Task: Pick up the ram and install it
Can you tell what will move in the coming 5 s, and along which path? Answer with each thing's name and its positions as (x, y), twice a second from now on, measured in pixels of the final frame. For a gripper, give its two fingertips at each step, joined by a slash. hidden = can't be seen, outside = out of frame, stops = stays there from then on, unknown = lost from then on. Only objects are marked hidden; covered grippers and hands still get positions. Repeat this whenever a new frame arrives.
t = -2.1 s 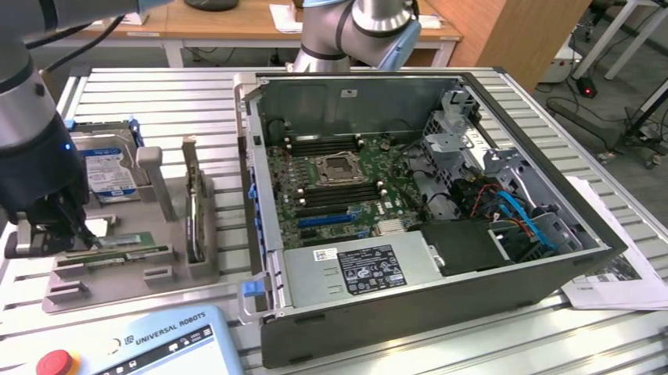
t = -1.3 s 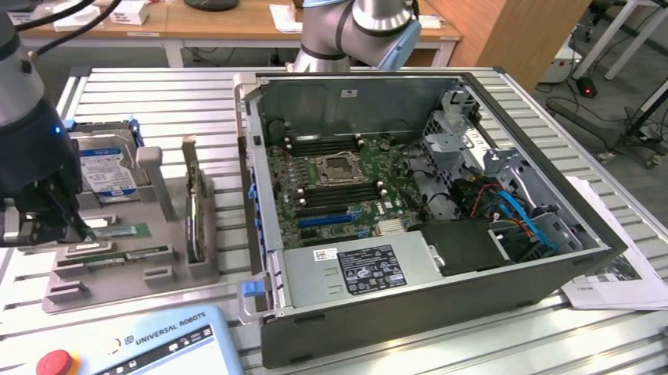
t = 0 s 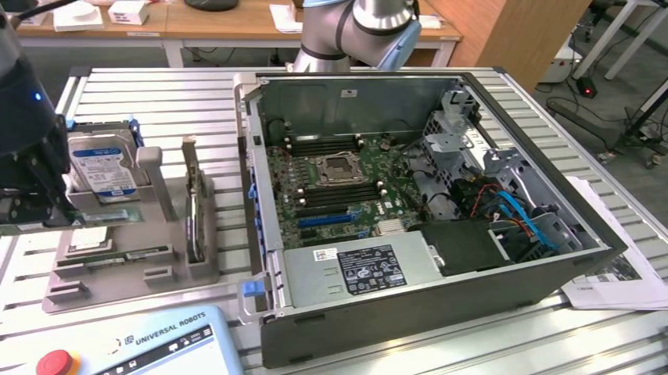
green RAM stick: (70, 220) (65, 215) (61, 211) (60, 207) (59, 207) (58, 207) (58, 206) (56, 205) (54, 201) (52, 197) (49, 193)
black robot gripper: (62, 225)/(67, 218) (56, 220)/(62, 213) (53, 216)/(58, 208) (50, 213)/(55, 205) (50, 212)/(55, 205) (50, 212)/(55, 205) (49, 212)/(54, 204) (48, 210)/(53, 203) (45, 206)/(50, 199) (42, 202)/(48, 195) (39, 198)/(45, 190)

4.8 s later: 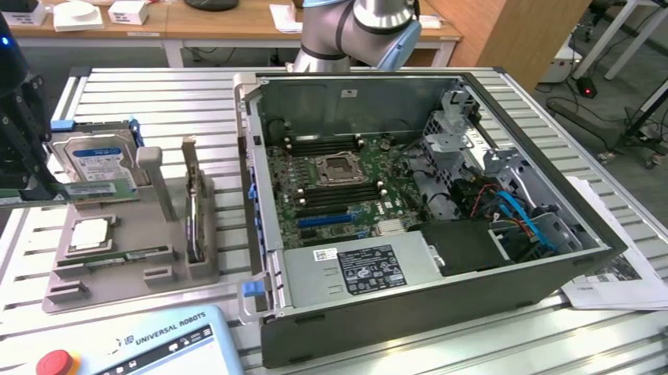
green RAM stick: (50, 195) (47, 190) (43, 184) (40, 179) (37, 173) (34, 169) (31, 165) (29, 160) (27, 156) (25, 152) (24, 150)
black robot gripper: (41, 200)/(46, 193) (37, 194)/(42, 187) (34, 189)/(39, 182) (30, 183)/(35, 176) (27, 178)/(32, 171) (23, 173)/(29, 166) (21, 169)/(26, 161) (19, 165)/(24, 157) (17, 160)/(22, 153) (15, 156)/(20, 149) (14, 154)/(19, 147)

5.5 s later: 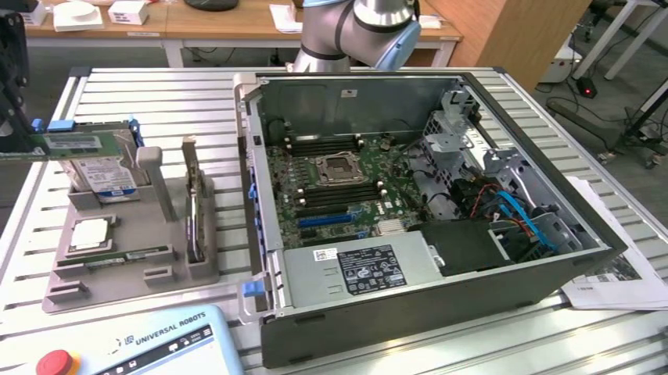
green RAM stick: (23, 148) (16, 136) (9, 124) (3, 112) (1, 106) (0, 103) (1, 103) (5, 103) (18, 102) (36, 102) (58, 101)
black robot gripper: (12, 152)/(18, 145) (7, 140)/(12, 133) (1, 128)/(6, 120) (0, 115)/(1, 108) (0, 109)/(0, 102) (0, 106)/(0, 99) (0, 106)/(0, 99) (2, 106)/(3, 99) (13, 105)/(16, 99) (30, 105)/(35, 99) (53, 105)/(57, 98)

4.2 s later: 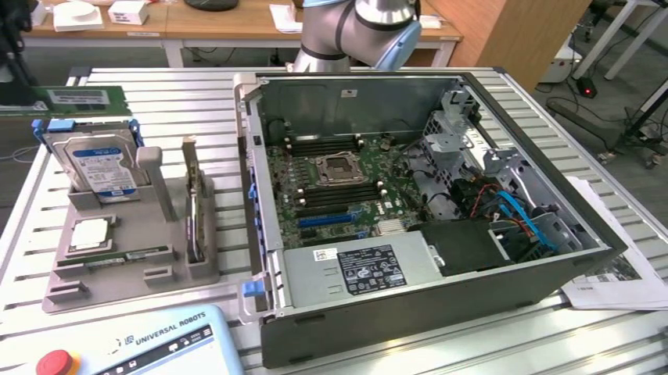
green RAM stick: (23, 102) (45, 101) (67, 100) (92, 100) (120, 99) (148, 98) (178, 97) (204, 96) (229, 96) (254, 95) (278, 94)
black robot gripper: (17, 105)/(22, 99) (39, 105)/(44, 99) (62, 104)/(66, 98) (87, 104)/(91, 97) (114, 102)/(119, 96) (143, 101)/(147, 95) (172, 100)/(175, 94) (198, 100)/(201, 93) (223, 99)/(225, 93) (249, 98)/(251, 92) (274, 98)/(275, 91)

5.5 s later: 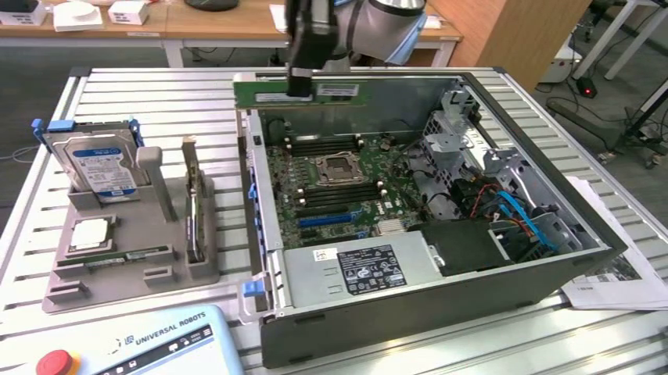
green RAM stick: (302, 94) (323, 93) (342, 93) (355, 93) (360, 92) (364, 92) (367, 92) (368, 92) (368, 92) (370, 92) (374, 92)
black robot gripper: (299, 97)/(299, 91) (322, 96)/(321, 90) (341, 96)/(340, 89) (354, 95)/(353, 89) (359, 95)/(358, 89) (362, 95)/(361, 89) (366, 95)/(364, 89) (367, 95)/(365, 89) (367, 95)/(365, 89) (369, 95)/(367, 89) (373, 95)/(371, 89)

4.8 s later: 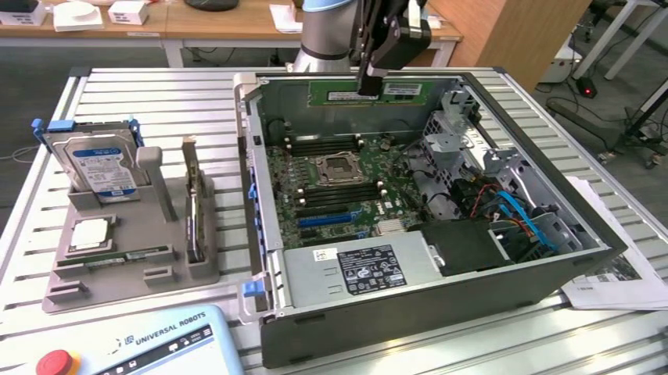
green RAM stick: (371, 92) (379, 92) (388, 92) (397, 92) (405, 92) (409, 92) (411, 92) (420, 92) stops
black robot gripper: (369, 95)/(367, 89) (379, 95)/(376, 89) (388, 94)/(385, 89) (397, 94)/(394, 89) (406, 94)/(403, 89) (410, 94)/(407, 89) (412, 94)/(409, 89) (421, 94)/(417, 89) stops

